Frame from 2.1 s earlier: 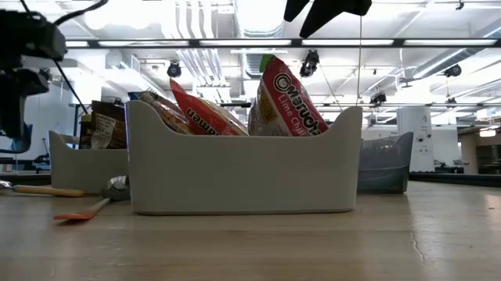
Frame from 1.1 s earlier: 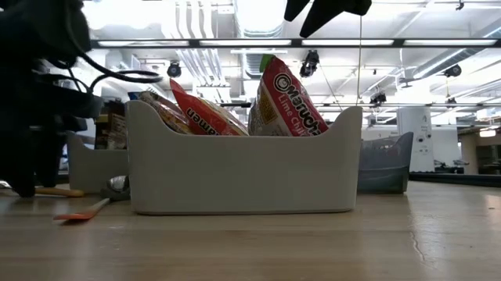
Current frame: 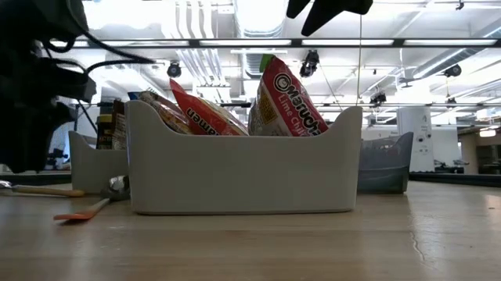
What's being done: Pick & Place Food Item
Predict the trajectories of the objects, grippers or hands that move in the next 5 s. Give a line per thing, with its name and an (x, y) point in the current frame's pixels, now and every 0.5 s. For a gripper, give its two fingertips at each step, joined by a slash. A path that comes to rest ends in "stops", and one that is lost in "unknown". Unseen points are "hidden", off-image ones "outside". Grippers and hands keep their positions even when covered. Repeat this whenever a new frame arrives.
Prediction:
wooden-handled metal spoon: (35, 190) (35, 190) (35, 190) (44, 190) (25, 188) (30, 121) (83, 180) (66, 240) stops
white bin of food boxes: (125, 164) (125, 164) (125, 164) (150, 165) stops
robot's left gripper: (41, 169)/(20, 171) (20, 184)/(4, 189) (22, 194)/(7, 199) (9, 197)/(8, 198) outside (15, 75)/(13, 73) (114, 30)/(114, 29) (116, 56)/(116, 56) (123, 83)/(107, 74) (108, 127)/(59, 124) (76, 121)/(29, 100)
robot's right gripper: (292, 19)/(305, 35) (293, 17)/(306, 34) (294, 17)/(306, 34) (294, 16)/(306, 33) (294, 16)/(306, 33) outside outside outside outside outside outside

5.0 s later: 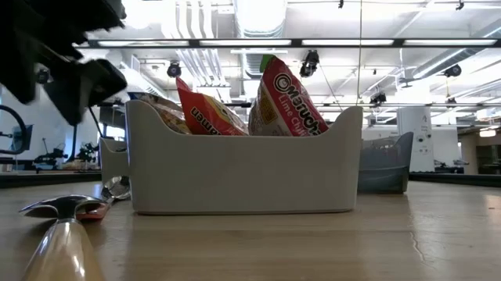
wooden-handled metal spoon: (66, 240) (66, 240) (66, 240) (56, 240) (31, 240) (15, 240) (10, 92) hidden hidden hidden hidden
white bin of ramen packets: (243, 162) (243, 162) (243, 162) (243, 162) (238, 162) (234, 162) (220, 162) stops
robot's left gripper: (76, 121)/(29, 100) outside (70, 92)/outside (115, 199)/(27, 220) (70, 227)/(4, 242) outside outside outside outside outside outside

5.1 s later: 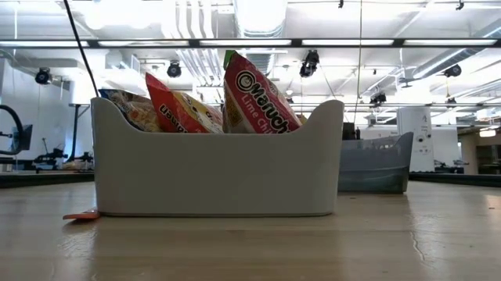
wooden-handled metal spoon: hidden hidden hidden hidden hidden (329, 25) (340, 72) hidden hidden hidden hidden
translucent gray bin: (360, 165) (360, 165) (360, 165) (360, 165) (360, 165) (360, 165) (360, 165) (357, 165) stops
robot's right gripper: outside outside outside outside outside (346, 16)/(346, 17) (349, 71)/(350, 73) (351, 128)/(352, 129) (338, 155)/(339, 156) (342, 174)/(344, 175) (342, 169)/(346, 173)

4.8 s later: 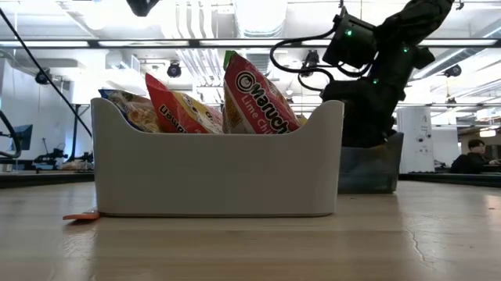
robot's left gripper: outside outside outside outside outside outside outside (108, 19)/(108, 19) (71, 90)/(71, 90) (64, 94)/(64, 94) (65, 96)/(65, 96)
robot's right gripper: (342, 172)/(344, 173) (333, 159)/(345, 170) (323, 108)/(339, 121) (279, 76)/(299, 91) (246, 107)/(267, 121) (228, 121)/(250, 131) (230, 117)/(252, 126) (227, 116)/(249, 126) (227, 115)/(249, 125) (231, 118)/(254, 127) (245, 136)/(270, 142)

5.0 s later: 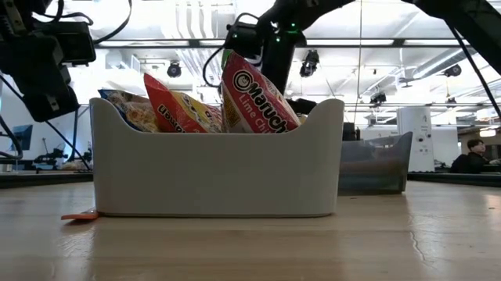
red food box: hidden hidden hidden hidden hidden hidden hidden hidden hidden (232, 90) (229, 51)
robot's right gripper: (245, 136)/(270, 142) (242, 147)/(277, 155) (240, 170)/(277, 176) (243, 178)/(281, 183) (244, 179)/(283, 182) (243, 175)/(275, 178) (243, 174)/(270, 176) (237, 170)/(261, 173) (230, 131)/(250, 136) (228, 87)/(242, 95) (228, 48)/(240, 63)

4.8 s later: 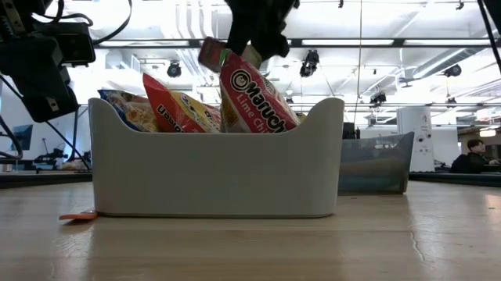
red food box: (229, 59) (228, 39) (228, 31) (229, 26) (230, 24) (233, 25) (232, 24) (223, 27) (203, 36) (186, 62) (193, 102)
robot's left gripper: (64, 97)/(64, 97) (73, 90)/(73, 90) (154, 49)/(154, 49) (158, 60)/(160, 54) (178, 51)/(190, 7) (208, 40)/outside (223, 34)/outside (223, 30)/outside (204, 42)/(212, 12) (177, 68)/(191, 48) (186, 105)/(204, 93)
robot's right gripper: (228, 58)/(240, 71) (226, 39)/(240, 57) (230, 23)/(241, 43) (231, 22)/(242, 41) (231, 18)/(242, 39) (235, 21)/(245, 41) (234, 16)/(244, 38) (230, 12)/(243, 39) (240, 20)/(253, 44) (305, 23)/(313, 40) outside/(337, 1)

